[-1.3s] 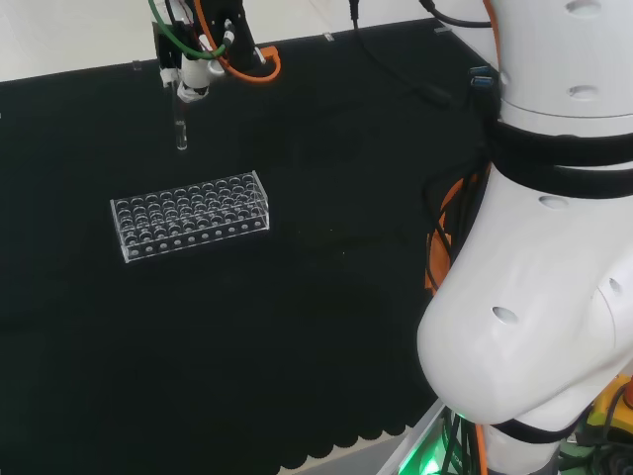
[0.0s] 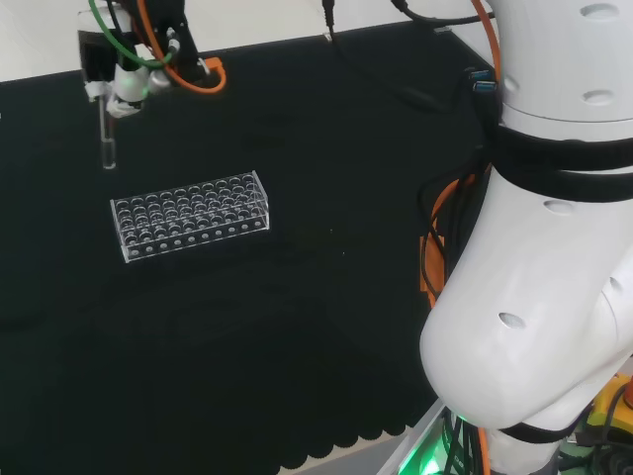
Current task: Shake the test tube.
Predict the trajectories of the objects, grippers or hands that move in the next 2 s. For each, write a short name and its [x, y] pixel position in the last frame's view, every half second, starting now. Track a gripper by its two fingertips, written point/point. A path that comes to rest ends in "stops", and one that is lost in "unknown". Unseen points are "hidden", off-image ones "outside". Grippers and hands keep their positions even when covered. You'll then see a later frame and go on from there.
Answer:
clear glass test tube: [107, 131] [198, 109] [192, 104] [130, 115] [171, 110]
robot gripper: [97, 94]/[116, 111] [185, 75]/[202, 91] [179, 71]/[196, 87] [121, 79]/[140, 96] [160, 76]/[177, 93]

